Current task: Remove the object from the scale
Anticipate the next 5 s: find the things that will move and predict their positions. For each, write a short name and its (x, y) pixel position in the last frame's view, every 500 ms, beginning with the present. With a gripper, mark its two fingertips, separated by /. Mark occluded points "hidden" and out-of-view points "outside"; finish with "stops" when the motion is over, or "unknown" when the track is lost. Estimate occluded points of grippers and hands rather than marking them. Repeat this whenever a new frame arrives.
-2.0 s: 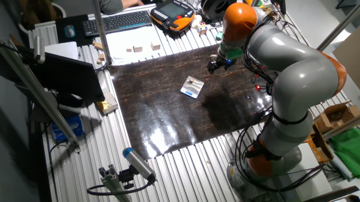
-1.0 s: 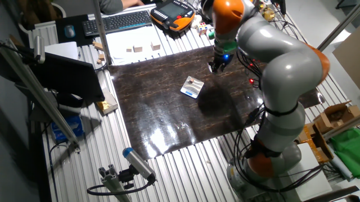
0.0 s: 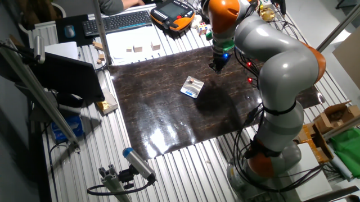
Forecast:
gripper: (218, 72)/(218, 72) (218, 72)/(218, 72) (217, 72)/(217, 72) (217, 72)/(217, 72) (202, 71)/(207, 69) (192, 69)/(199, 65) (190, 71)/(197, 67) (188, 77)/(195, 72) (188, 79)/(195, 74) stops

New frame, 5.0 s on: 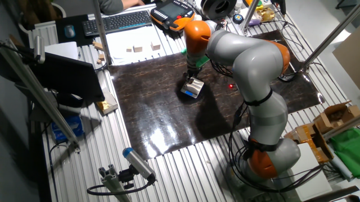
small brown block: (191, 82) (191, 82) (191, 82) (191, 82) (191, 82) (191, 81) (197, 77) (209, 75) (210, 79) (210, 82) (210, 82)
gripper: (188, 81)/(195, 76) (187, 81)/(194, 76) (187, 81)/(194, 76) (187, 82)/(194, 77) (188, 82)/(194, 79) (192, 80)/(194, 79) (200, 75)/(202, 73) (209, 76)/(211, 74) (209, 78)/(213, 75) (205, 76)/(208, 75) (204, 76)/(204, 76)

